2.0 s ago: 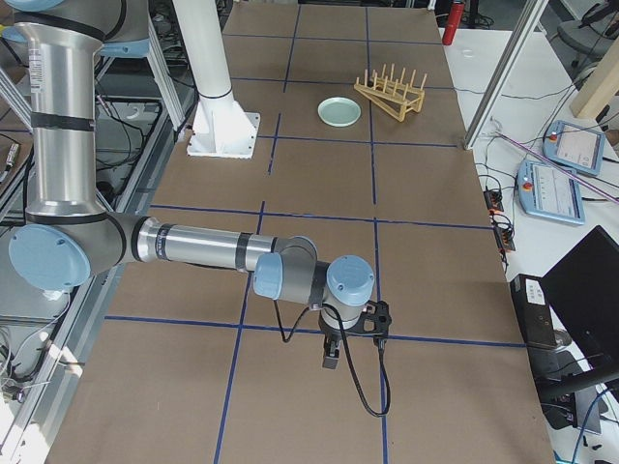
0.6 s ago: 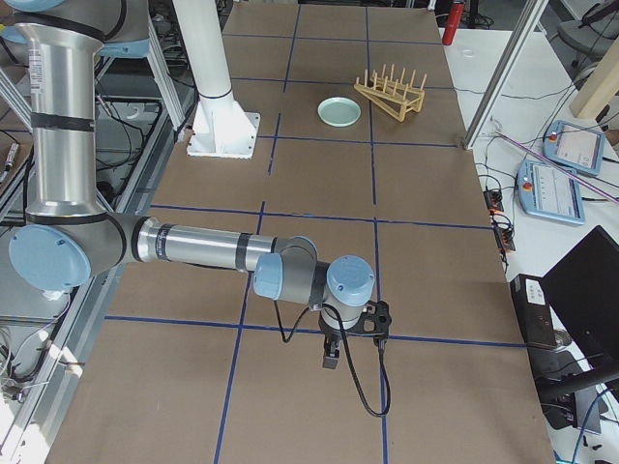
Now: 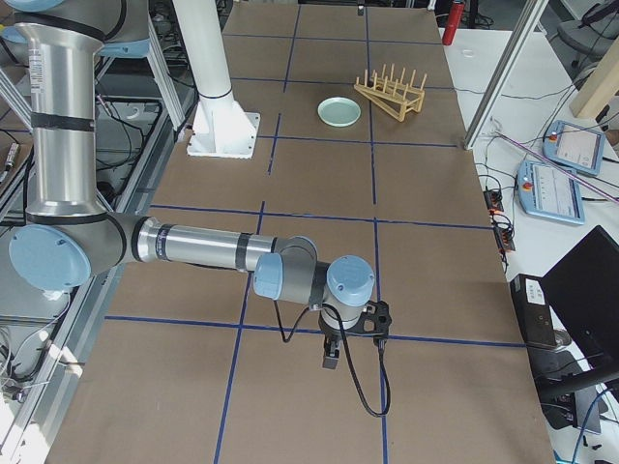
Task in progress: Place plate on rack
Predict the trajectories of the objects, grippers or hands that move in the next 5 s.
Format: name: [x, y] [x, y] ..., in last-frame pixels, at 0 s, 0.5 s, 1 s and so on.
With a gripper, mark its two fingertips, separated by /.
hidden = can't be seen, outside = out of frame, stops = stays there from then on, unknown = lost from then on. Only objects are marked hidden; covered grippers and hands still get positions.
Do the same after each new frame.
pale green plate: [339, 111] [339, 111] [339, 111] [339, 111] [339, 111] [339, 111] [339, 111] [339, 111] [339, 111] [338, 110] [343, 94]
robot's left gripper: [360, 12]/[360, 19] [352, 39]/[350, 49] [347, 59]/[345, 71] [343, 77]/[340, 91] [343, 98]/[341, 111] [339, 114]/[337, 127] [336, 119]/[334, 131] [336, 122]/[334, 132] [335, 124]/[334, 131] stops

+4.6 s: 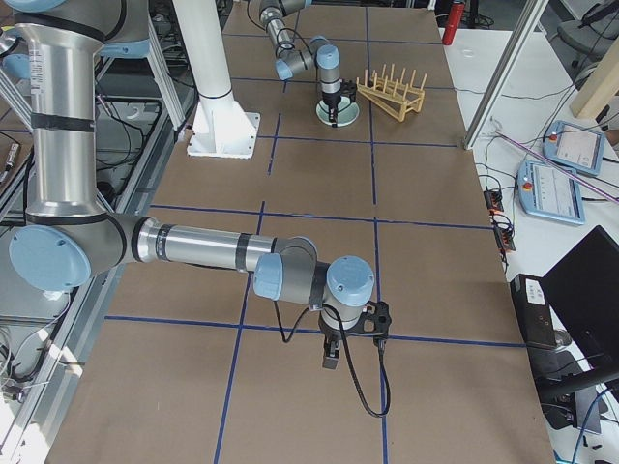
pale green plate: [338, 110] [345, 89] [352, 69] [365, 51] [383, 38] [401, 24] [416, 24] [418, 38] [413, 52] [410, 60] [409, 66]
robot's left gripper: [334, 128]/[334, 130] [333, 125]/[333, 126] [346, 92]/[346, 92] [365, 37]/[365, 37] [386, 18]/[386, 17] [408, 4]/[409, 3] [425, 1]/[425, 1] [423, 21]/[423, 20] [416, 39]/[416, 39] [414, 45]/[414, 45] [413, 51]/[414, 50]

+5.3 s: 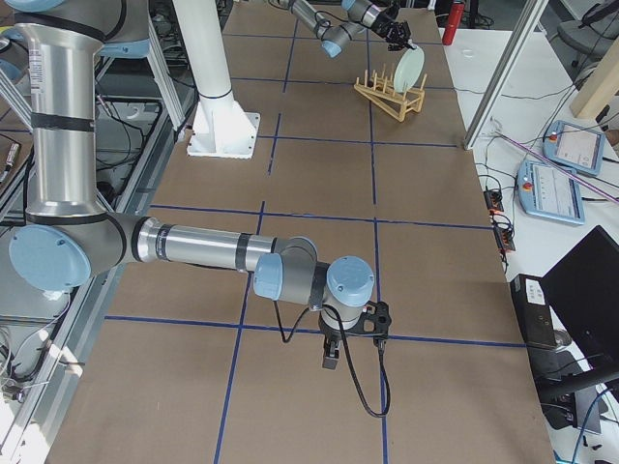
robot's left gripper: [413, 54]/[414, 53] [414, 57]/[414, 56] [412, 61]/[416, 55] [405, 65]/[416, 48] [405, 61]/[411, 49] [401, 49]/[403, 47] [397, 31]/[395, 39] [397, 14]/[393, 26] [391, 2]/[386, 14] [377, 0]/[372, 11] outside/[353, 4]

